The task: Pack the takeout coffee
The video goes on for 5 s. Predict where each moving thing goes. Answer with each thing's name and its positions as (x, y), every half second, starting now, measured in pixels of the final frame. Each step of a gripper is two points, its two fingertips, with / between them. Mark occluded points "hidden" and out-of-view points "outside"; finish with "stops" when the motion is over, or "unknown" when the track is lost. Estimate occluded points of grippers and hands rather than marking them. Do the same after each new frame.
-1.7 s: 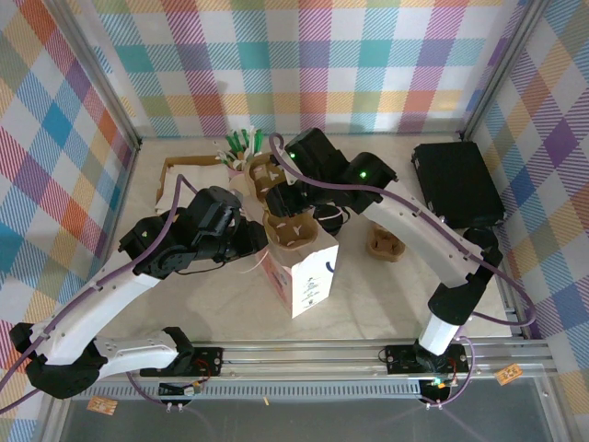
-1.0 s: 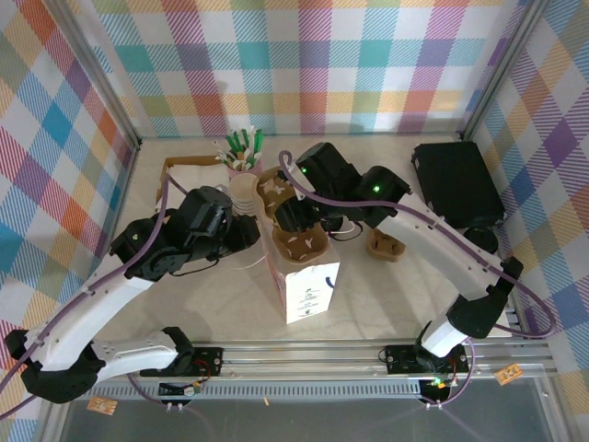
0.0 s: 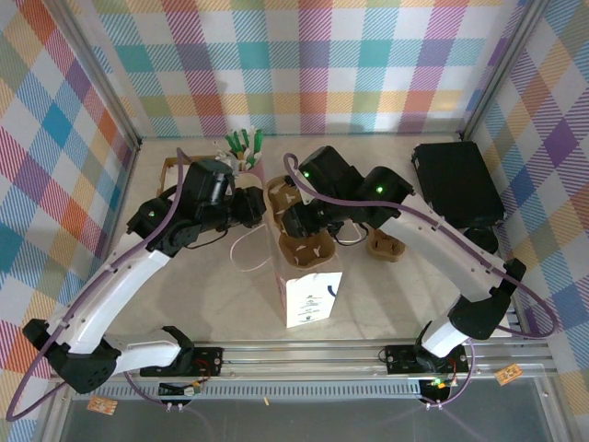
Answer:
brown pulp cup carrier: (298, 223) (299, 226) (300, 229) (300, 233) (300, 237) (300, 238) (299, 238) (299, 240) stops
robot's left gripper: (249, 205)/(262, 200) (259, 212)/(262, 211) (260, 210)/(261, 210) (258, 210)/(258, 210) (256, 207)/(259, 206) (251, 206)/(256, 204) (251, 212)/(256, 210) (255, 224)/(263, 220) (255, 230)/(265, 225) (260, 234)/(271, 230) (263, 241)/(269, 239)
robot's right gripper: (287, 226)/(298, 221) (291, 228)/(301, 224) (289, 235)/(299, 231) (290, 237)/(300, 233) (292, 243)/(302, 239) stops

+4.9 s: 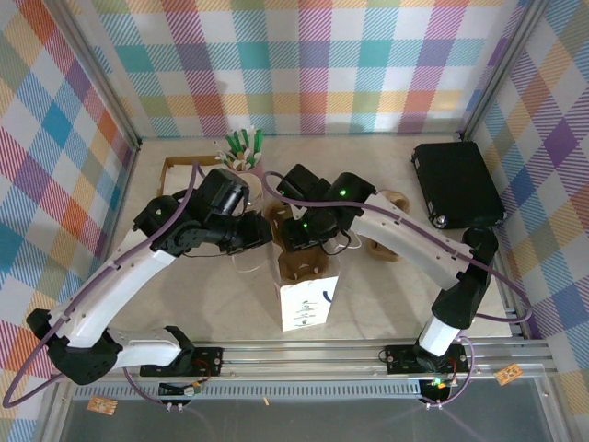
brown pulp cup carrier: (298, 244) (299, 243) (300, 242) (301, 241) (300, 244) (298, 247) (296, 250) (293, 253) (290, 255) (290, 259) (288, 263)
robot's left gripper: (262, 240)/(270, 237) (269, 242)/(269, 242) (272, 240)/(272, 240) (273, 238)/(273, 238) (273, 238)/(273, 238) (272, 238)/(272, 238) (268, 239)/(268, 239) (261, 245)/(261, 245) stops
robot's right gripper: (290, 245)/(300, 241) (290, 248)/(301, 244) (292, 247)/(302, 243) (290, 237)/(300, 232) (287, 244)/(298, 241) (288, 251)/(298, 248) (288, 262)/(298, 259) (288, 268)/(298, 265) (285, 271)/(295, 268) (285, 278)/(295, 275) (286, 284)/(297, 280)

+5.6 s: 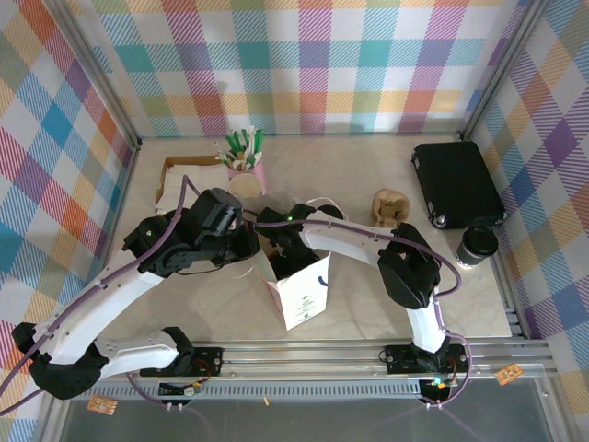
white paper bag: (291, 262) (291, 262) (292, 260) (296, 262) (286, 258) (283, 261) (280, 264) (279, 262) (279, 260) (271, 258) (252, 260)
brown pulp cup carrier: (287, 264) (288, 264) (292, 263) (306, 261) (278, 268) (277, 269) (277, 270) (274, 271) (272, 271) (266, 273) (260, 274)
robot's left gripper: (256, 244)/(256, 244) (256, 244)/(256, 244) (259, 238)/(259, 238) (259, 241)/(259, 241) (255, 239)/(255, 239) (256, 243)/(256, 243) (258, 236)/(258, 236) (260, 238)/(260, 238) (261, 238)/(261, 238) (249, 235)/(262, 234) (222, 246)/(241, 244)
robot's right gripper: (283, 285)/(300, 278) (273, 269)/(299, 260) (272, 255)/(300, 247) (273, 240)/(297, 231) (286, 226)/(303, 217) (316, 189)/(334, 185) (323, 194)/(341, 192) (322, 195)/(341, 193) (322, 193)/(343, 193) (343, 192)/(368, 196) (403, 198)/(441, 208)

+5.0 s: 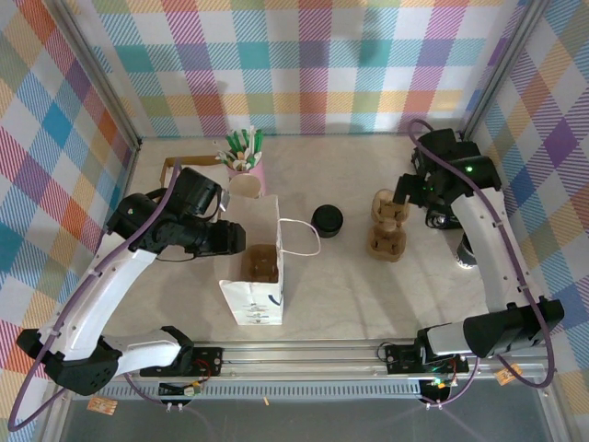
white paper bag: (252, 260) (257, 259) (269, 237) (281, 229) (283, 228) (288, 228) (294, 224) stops
brown pulp cup carrier: (260, 274) (261, 274) (271, 253) (283, 246) (285, 245) (288, 245) (294, 242) stops
robot's left gripper: (222, 246)/(240, 244) (225, 248)/(225, 248) (245, 228)/(245, 228) (257, 216)/(257, 216) (258, 217)/(258, 217) (263, 213)/(263, 213) (270, 210)/(270, 210) (270, 211)/(275, 209) (264, 213)/(273, 209) (263, 213)/(272, 209) (259, 214)/(268, 210)
robot's right gripper: (404, 198)/(443, 208) (458, 213)/(496, 227) (474, 205)/(505, 223) (457, 223)/(489, 243) (454, 230)/(486, 250) (458, 223)/(491, 242) (469, 232)/(501, 251) (467, 230)/(498, 249) (468, 227)/(498, 245) stops

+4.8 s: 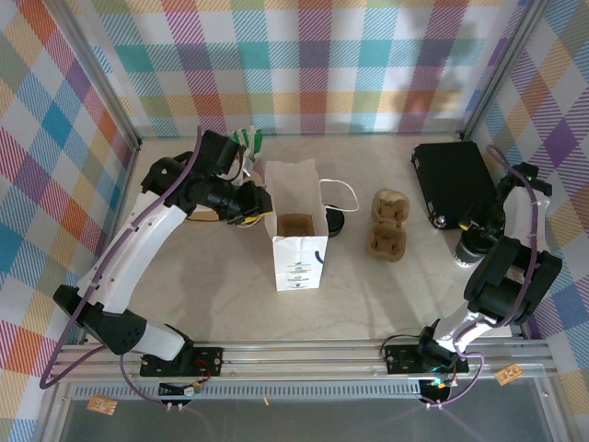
white paper bag: (296, 225) (296, 225) (296, 225) (296, 225) (296, 225) (296, 225) (296, 225) (296, 223) (293, 220) (292, 233) (291, 247)
brown pulp cup carrier: (296, 242) (296, 242) (296, 242) (296, 242) (296, 242) (296, 242) (296, 242) (294, 241) (287, 237) (288, 247) (288, 257)
black lidded coffee cup: (474, 245) (475, 246) (469, 248) (462, 250) (444, 247) (423, 237) (402, 206) (372, 176) (345, 177) (323, 188) (302, 199)
robot's left gripper: (260, 214)/(269, 210) (259, 214)/(268, 210) (253, 206)/(263, 201) (256, 194)/(266, 191) (255, 206)/(265, 204) (256, 201)/(266, 199) (261, 201)/(271, 199) (263, 209)/(265, 208) (266, 197)/(266, 197) (271, 209)/(271, 209) (267, 228)/(268, 228)
robot's right gripper: (469, 230)/(494, 246) (469, 231)/(493, 247) (469, 237)/(492, 251) (463, 232)/(486, 246) (436, 237)/(459, 253) (423, 219)/(447, 236) (405, 190)/(429, 205) (372, 156)/(396, 170) (347, 158)/(371, 171) (320, 167)/(344, 180) (302, 181)/(328, 192)

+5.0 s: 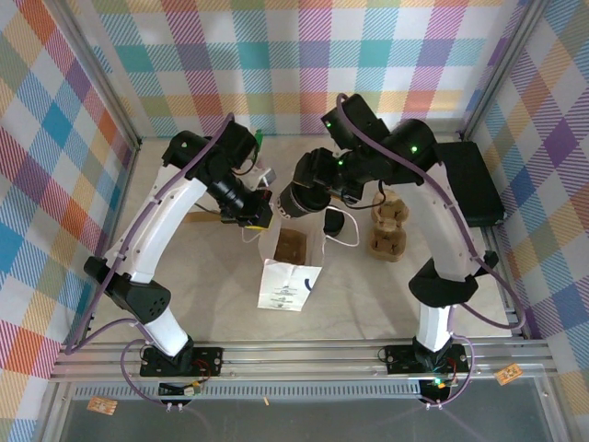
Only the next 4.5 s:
black lidded coffee cup: (302, 199) (296, 201) (296, 200) (291, 204) (287, 207) (282, 211) (284, 208) (283, 206) (278, 208) (276, 210)
robot's left gripper: (267, 228)/(268, 228) (261, 221)/(261, 221) (253, 219)/(259, 219) (249, 218)/(256, 218) (253, 214)/(253, 214) stops
robot's right gripper: (301, 181)/(327, 191) (293, 184)/(319, 193) (295, 181)/(321, 191) (289, 185)/(315, 195) (282, 189)/(308, 199) (278, 192)/(304, 203) (284, 186)/(308, 202) (282, 185)/(304, 203) (275, 189)/(297, 207) (274, 191)/(296, 209)

